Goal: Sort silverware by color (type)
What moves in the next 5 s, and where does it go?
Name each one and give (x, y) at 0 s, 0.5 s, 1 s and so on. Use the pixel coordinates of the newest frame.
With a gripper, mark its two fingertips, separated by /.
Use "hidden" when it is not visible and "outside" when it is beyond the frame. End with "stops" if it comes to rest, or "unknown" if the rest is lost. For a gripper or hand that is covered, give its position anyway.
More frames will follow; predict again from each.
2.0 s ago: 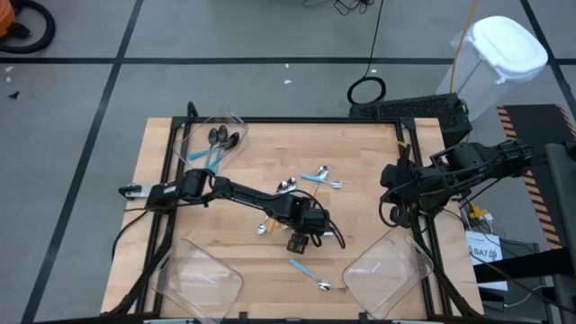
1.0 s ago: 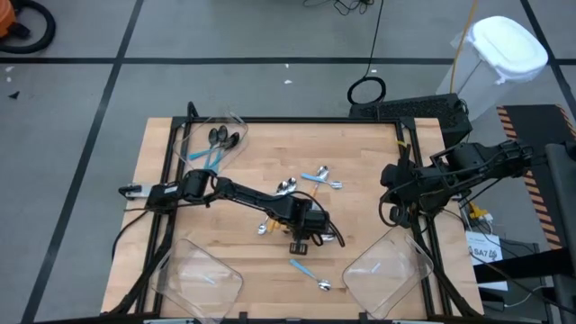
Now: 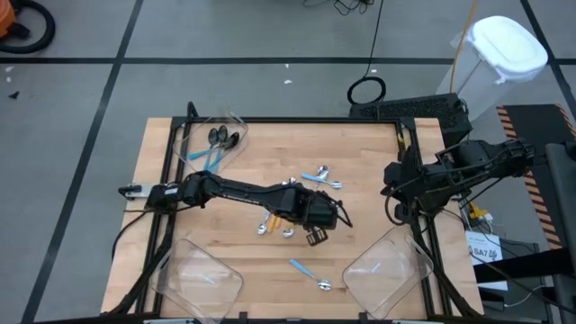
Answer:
orange-handled spoon: hidden hidden hidden (276, 244) (264, 260) (250, 273) (227, 273) (204, 272) (197, 274) (201, 279) (203, 282)
robot's left gripper: (312, 213)/(314, 215) (300, 230)/(302, 231) (287, 247)/(290, 248) (276, 244)/(279, 245) (256, 278)/(259, 278) (253, 276)/(255, 278) (230, 255)/(230, 258) (199, 253)/(197, 256) (194, 274)/(192, 277) (202, 278)/(200, 281) (204, 275)/(202, 279)
robot's right gripper: (382, 193)/(382, 193) (386, 190)/(386, 190) (389, 188)/(389, 188) (390, 188)/(390, 188) (386, 189)/(386, 189) (377, 190)/(377, 190) (374, 191)/(374, 191) (372, 187)/(372, 187) (360, 185)/(360, 185) (342, 193)/(342, 193) (340, 194)/(340, 194)

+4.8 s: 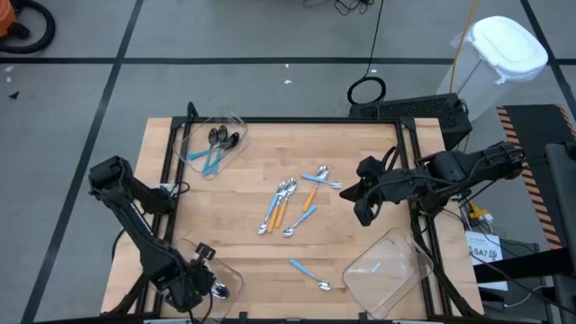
robot's left gripper: (204, 277)/(202, 280) (205, 281)/(202, 284) (208, 277)/(206, 280) (210, 278)/(208, 282) (209, 275)/(204, 284) (205, 270)/(199, 280) (230, 237)/(228, 249) (276, 201)/(280, 212) (287, 181)/(294, 190) (298, 196)/(306, 202) (308, 192)/(316, 196)
robot's right gripper: (340, 194)/(340, 194) (340, 194)/(340, 194) (340, 193)/(340, 193) (340, 193)/(340, 193) (340, 193)/(340, 193) (340, 193)/(340, 193) (337, 193)/(337, 193) (340, 194)/(340, 194) (354, 190)/(354, 190) (370, 184)/(370, 184) (393, 174)/(393, 174)

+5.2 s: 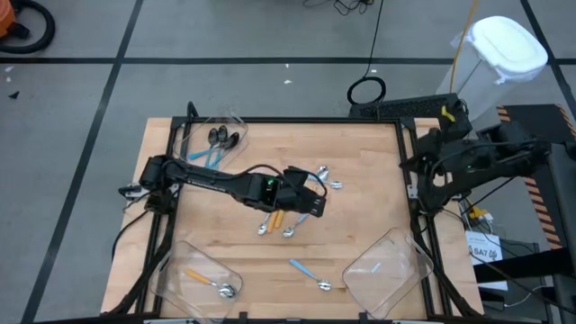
robot's left gripper: (309, 191)/(317, 195) (308, 193)/(316, 198) (282, 195)/(291, 199) (276, 207)/(282, 215) (275, 202)/(284, 207) (273, 212)/(282, 215) (272, 210)/(280, 214) (269, 204)/(274, 207) (275, 211)/(280, 214) stops
robot's right gripper: (397, 168)/(397, 168) (394, 162)/(394, 162) (379, 173)/(379, 173) (371, 182)/(371, 182) (375, 174)/(375, 174) (382, 163)/(382, 162) (387, 158)/(387, 158) (382, 161)/(382, 161) stops

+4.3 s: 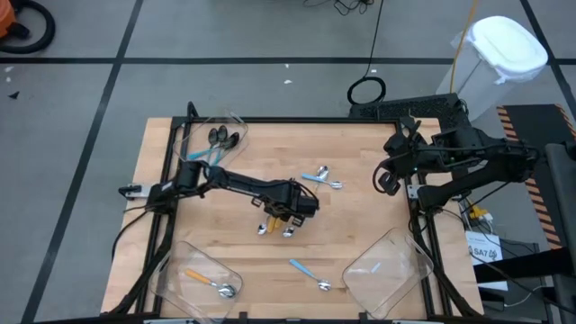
orange-handled spoon: (285, 202) (287, 203) (288, 203) (291, 203) (293, 204) (297, 205) (300, 206) stops
robot's left gripper: (275, 210)/(280, 212) (274, 213)/(279, 215) (278, 210)/(283, 213) (283, 207)/(285, 209) (284, 205)/(286, 206) (281, 205)/(282, 206) (280, 207)/(281, 208) (283, 218)/(283, 218) (276, 214)/(280, 218) (272, 207)/(279, 211) (272, 210)/(279, 213)
robot's right gripper: (380, 165)/(380, 165) (380, 165)/(380, 165) (379, 165)/(380, 165) (376, 166)/(377, 166) (375, 166)/(376, 166) (365, 167)/(365, 167) (356, 178)/(356, 178) (352, 196)/(352, 196) (368, 204)/(368, 203) (372, 198)/(372, 198) (374, 200)/(374, 199)

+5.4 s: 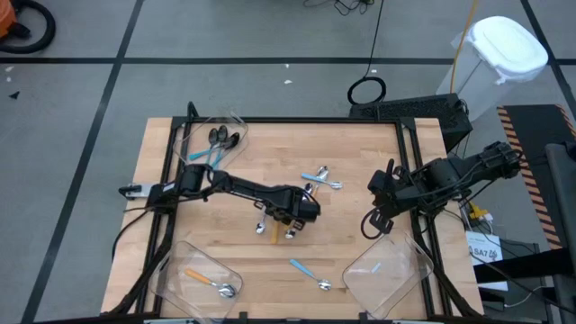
orange-handled spoon: (277, 218) (283, 219) (281, 220) (280, 220) (281, 221) (284, 224) (286, 223) (280, 224) (271, 228) (263, 231) (250, 238)
robot's left gripper: (277, 214)/(283, 217) (282, 216)/(286, 220) (284, 215)/(285, 215) (281, 213)/(282, 214) (284, 218)/(284, 219) (289, 223)/(290, 223) (292, 223)/(293, 223) (287, 218)/(288, 219) (275, 218)/(275, 219) (270, 230)/(270, 231) (263, 239)/(264, 240)
robot's right gripper: (374, 202)/(374, 202) (369, 204)/(369, 203) (369, 204)/(370, 204) (369, 202)/(369, 202) (368, 200)/(369, 200) (359, 203)/(360, 202) (360, 220)/(362, 217) (351, 212)/(353, 209) (339, 225)/(341, 221) (338, 233)/(340, 229) (341, 236)/(341, 231)

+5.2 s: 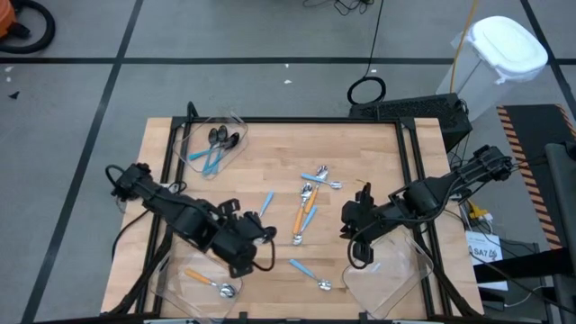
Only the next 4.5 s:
orange-handled spoon: (245, 240) (230, 255) (214, 276) (203, 290) (204, 292) (205, 292) (205, 293) (206, 296) stops
robot's left gripper: (252, 239)/(253, 240) (235, 254)/(235, 255) (210, 275)/(210, 276) (203, 286)/(203, 287) (206, 286)/(206, 286) (208, 285)/(208, 286) (210, 287)/(210, 288) (211, 290)/(211, 291) (212, 286)/(211, 290) (215, 276)/(215, 280)

